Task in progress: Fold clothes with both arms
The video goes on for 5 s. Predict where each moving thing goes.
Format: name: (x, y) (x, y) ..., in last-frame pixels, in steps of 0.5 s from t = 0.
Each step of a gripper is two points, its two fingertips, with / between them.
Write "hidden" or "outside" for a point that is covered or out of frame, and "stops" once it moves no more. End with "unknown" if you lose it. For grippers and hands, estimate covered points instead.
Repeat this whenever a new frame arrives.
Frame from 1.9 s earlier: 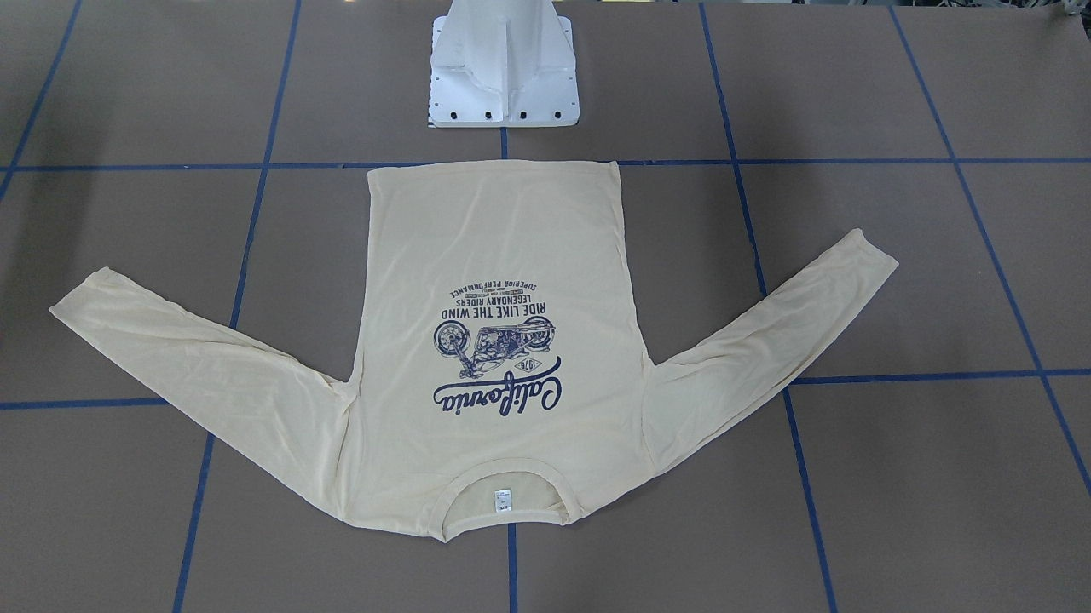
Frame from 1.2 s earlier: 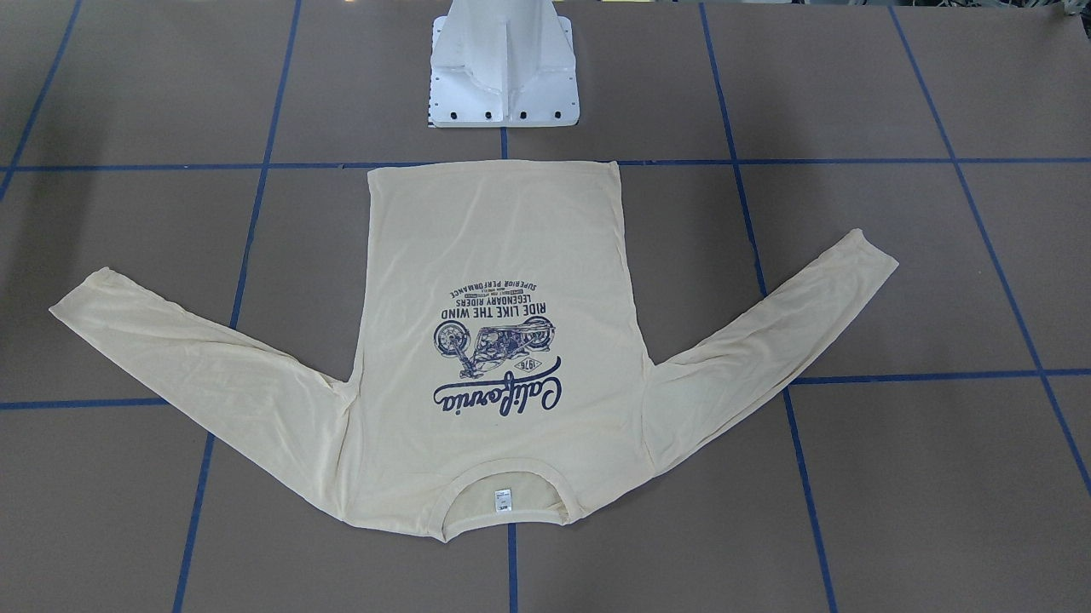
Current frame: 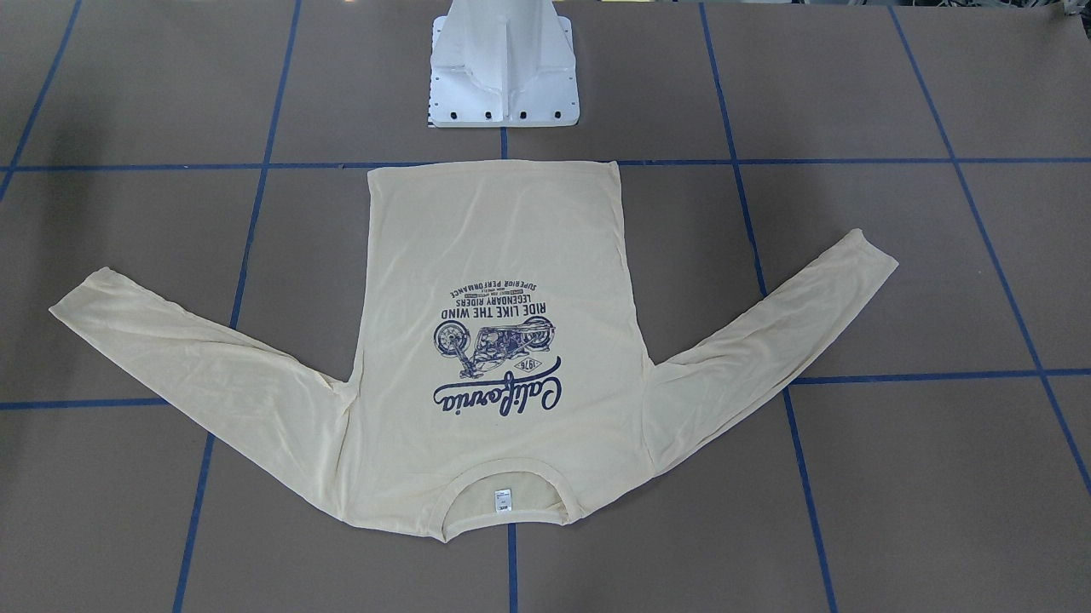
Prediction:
robot's right gripper: outside (33, 284)/outside (68, 304)/(24, 310) (69, 310)/(34, 314) (75, 310)/(44, 314) (64, 312)/(57, 313) (71, 306)/(70, 306) (66, 282)/(66, 282) (84, 265)/(84, 265) (216, 257)/(216, 257) (393, 265)/(393, 265)

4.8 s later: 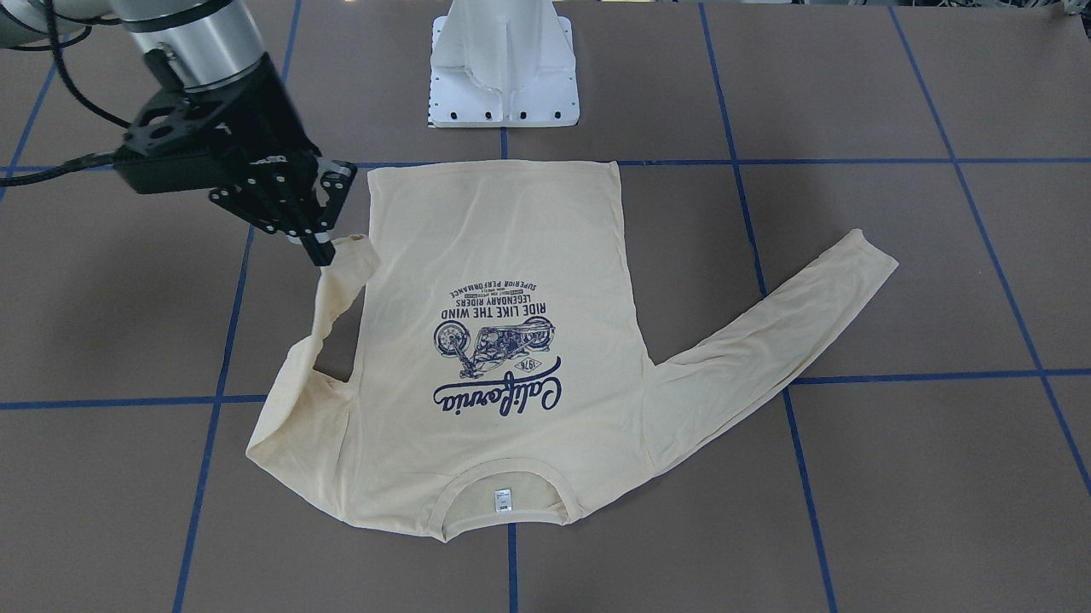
robot's left gripper: outside outside outside outside outside outside/(1083, 237) (1062, 269)/(994, 236) (968, 260)/(908, 234) (914, 260)/(859, 235) (886, 254)/(839, 231) (871, 247)/(843, 232)
robot's right gripper: (323, 260)/(323, 260) (499, 283)/(499, 283) (646, 304)/(645, 304) (708, 324)/(683, 319) (735, 323)/(652, 306) (599, 303)/(519, 292) (373, 280)/(293, 282) (204, 267)/(126, 280) (146, 255)/(71, 271) stops

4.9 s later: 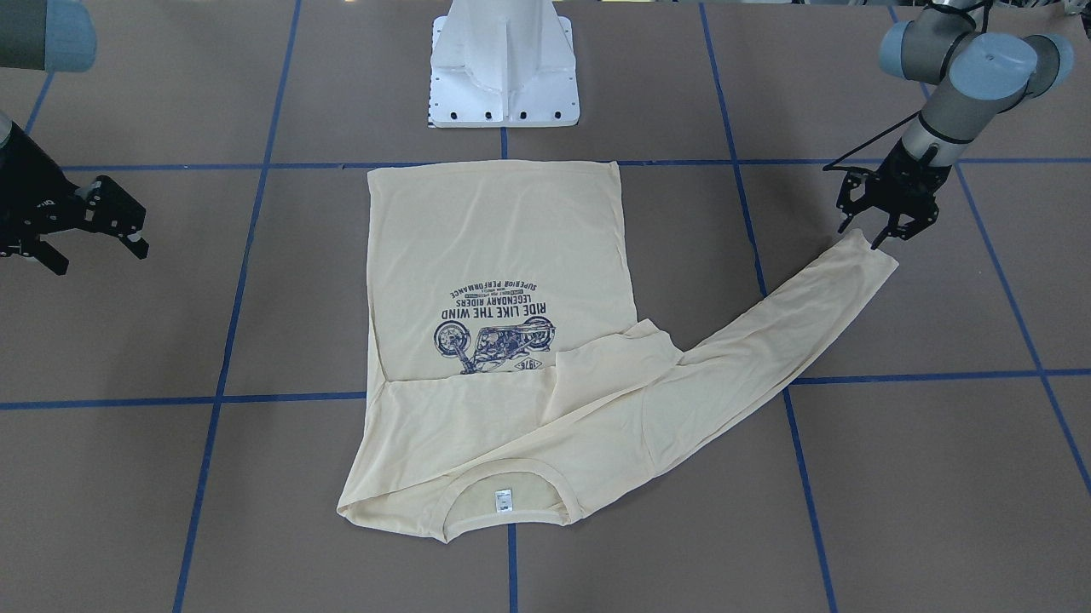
robot's left gripper: (872, 247)/(843, 232) (859, 240)/(855, 238) (880, 250)/(879, 249) (806, 266)/(805, 265) (650, 276)/(649, 276) (486, 291)/(485, 291) (385, 298)/(382, 297) (372, 296)/(317, 291) (450, 283)/(383, 271) (589, 235)/(529, 218) (647, 188)/(591, 177)
robot's right gripper: (144, 255)/(69, 270) (144, 255)/(70, 270) (144, 254)/(70, 269) (145, 254)/(71, 270) (147, 255)/(72, 270) (146, 255)/(72, 270) (146, 255)/(71, 271) (148, 256)/(73, 271) (174, 252)/(103, 262) (287, 210)/(224, 214) (366, 175)/(309, 177)

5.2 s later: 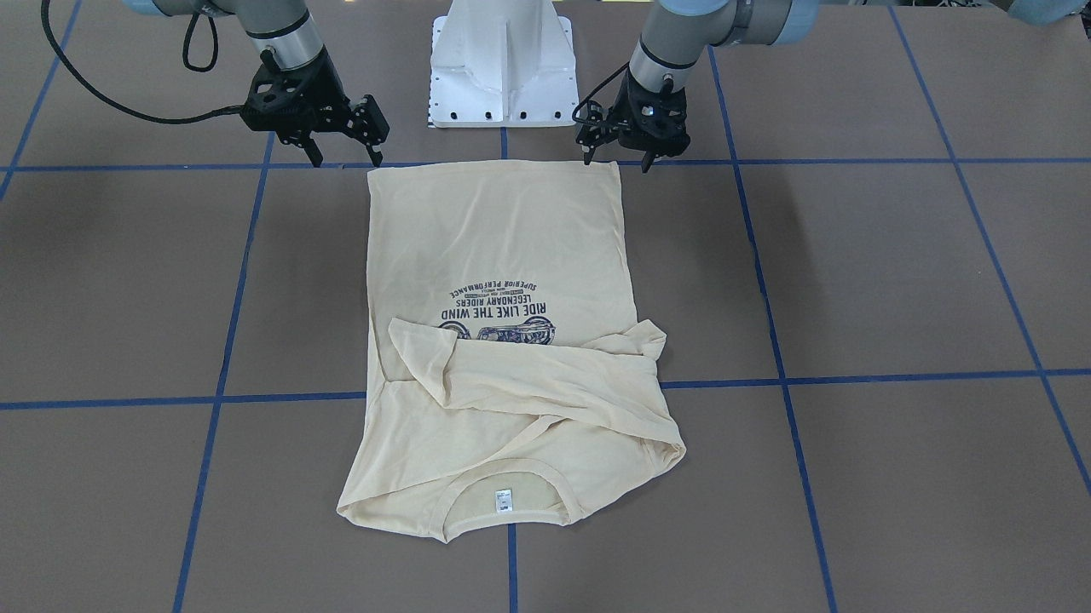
robot's left gripper: (641, 172)/(589, 164) (635, 166)/(589, 162) (621, 164)/(593, 162) (621, 166)/(597, 165) (618, 168)/(603, 167) (618, 170)/(609, 170) (616, 171)/(615, 171) stops
robot's right gripper: (377, 166)/(322, 167) (381, 161)/(327, 162) (382, 161)/(327, 162) (383, 161)/(329, 162) (383, 160)/(329, 161) (384, 160)/(329, 161) (385, 159)/(331, 160) (389, 167)/(340, 166) (387, 172)/(355, 171) (387, 175)/(357, 175) (393, 179)/(364, 179)

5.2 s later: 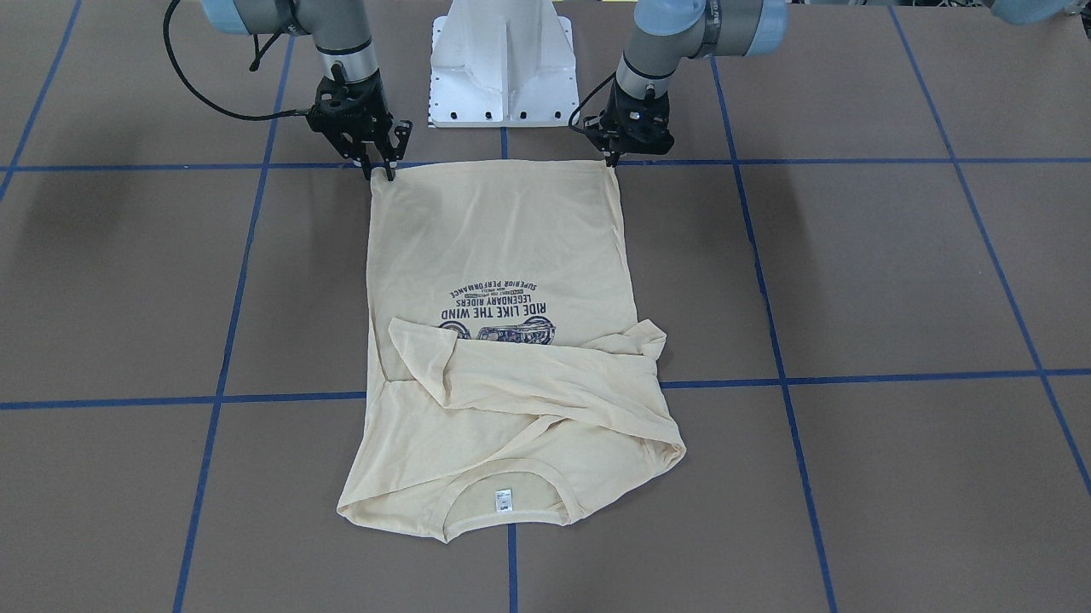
cream long-sleeve printed shirt: (505, 352) (503, 326) (502, 299) (505, 283) (511, 278) (517, 273) (521, 273) stops
robot's left gripper: (611, 165)/(610, 165) (610, 165)/(610, 165) (599, 129)/(598, 129) outside (605, 49)/(604, 49) (646, 151)/(645, 151) (665, 207)/(664, 207) (669, 277)/(668, 277) (672, 303)/(671, 303) (684, 297)/(650, 294) (700, 250)/(641, 240)
robot's right gripper: (394, 180)/(368, 179) (386, 174)/(385, 174) (384, 148)/(383, 148) (378, 54)/(376, 54) (380, 108)/(378, 108) (374, 177)/(372, 177) (390, 232)/(388, 232) (408, 294)/(406, 294) (403, 330)/(401, 330) (404, 339)/(379, 336) (367, 326)/(303, 322)

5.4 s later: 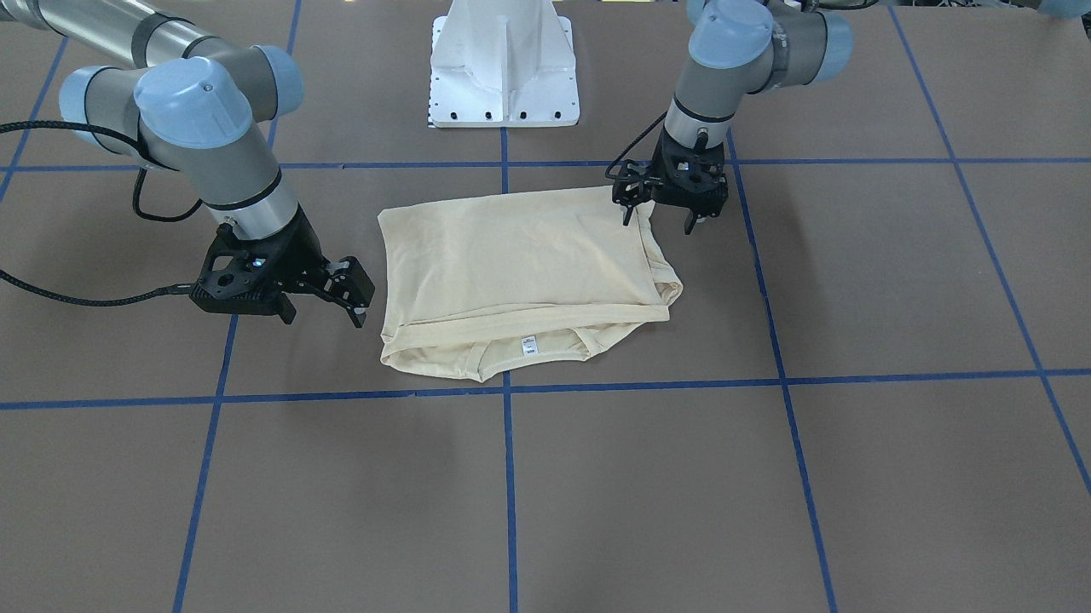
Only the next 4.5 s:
cream long-sleeve printed shirt: (523, 279) (523, 279) (523, 279) (523, 279) (543, 288) (569, 322) (595, 360) (610, 381) stops
robot's left gripper: (670, 218)/(615, 209) (653, 201)/(605, 193) (639, 201)/(615, 197) (627, 198)/(626, 198) (669, 241)/(669, 241) (721, 380)/(720, 379) (728, 473)/(725, 472) (756, 459)/(701, 444) (763, 416)/(697, 393) (765, 412)/(699, 390)
robot's right gripper: (358, 322)/(294, 320) (358, 322)/(293, 320) (358, 321)/(293, 319) (358, 321)/(294, 319) (360, 322)/(295, 319) (363, 323)/(298, 321) (365, 322)/(300, 320) (416, 328)/(353, 323) (505, 332)/(447, 324) (507, 330)/(474, 325)

